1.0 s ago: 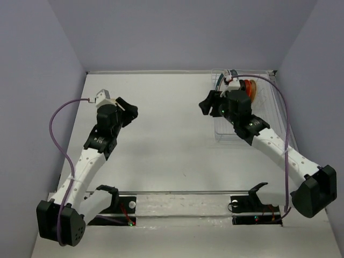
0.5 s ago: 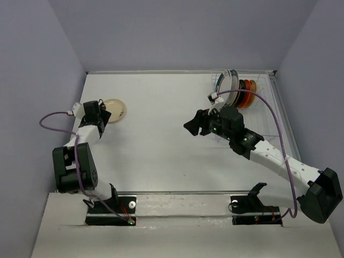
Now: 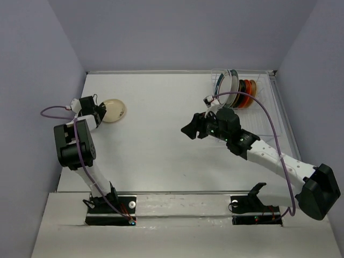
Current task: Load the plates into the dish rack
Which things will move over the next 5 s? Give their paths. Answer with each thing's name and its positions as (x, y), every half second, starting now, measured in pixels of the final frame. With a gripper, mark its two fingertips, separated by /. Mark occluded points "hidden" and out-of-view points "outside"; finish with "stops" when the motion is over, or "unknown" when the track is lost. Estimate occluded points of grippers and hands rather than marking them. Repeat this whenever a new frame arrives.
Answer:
cream plate with dark patch: (113, 110) (114, 105) (134, 96) (168, 108) (187, 104) (253, 70) (267, 72) (267, 80) (262, 84) (260, 86) (257, 90)
robot's left gripper: (98, 119)/(102, 112) (102, 110)/(102, 110) (123, 94)/(123, 94) (154, 109)/(154, 109) (153, 111)/(162, 108) (140, 113)/(154, 116) (138, 118)/(153, 123) stops
robot's right gripper: (180, 130)/(188, 127) (178, 132)/(186, 129) (168, 120)/(180, 119) (181, 106)/(192, 106) (190, 107)/(190, 107) (260, 75)/(260, 75) (288, 74)/(288, 74) (277, 77)/(277, 77) (270, 80)/(270, 80) (274, 81)/(274, 81) (270, 86)/(270, 86)

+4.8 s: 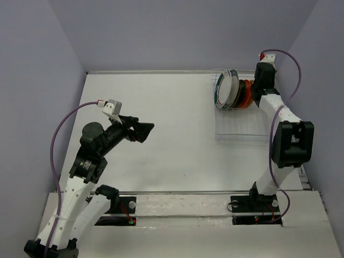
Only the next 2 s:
robot's left gripper: (138, 118)/(153, 124) (138, 118)/(153, 124) (138, 118)/(153, 124) (132, 116)/(148, 122) (118, 106)/(135, 113)
robot's right gripper: (272, 83)/(272, 83) (266, 87)/(273, 87) (269, 78)/(282, 81) (258, 74)/(275, 79) (257, 106)/(272, 102)

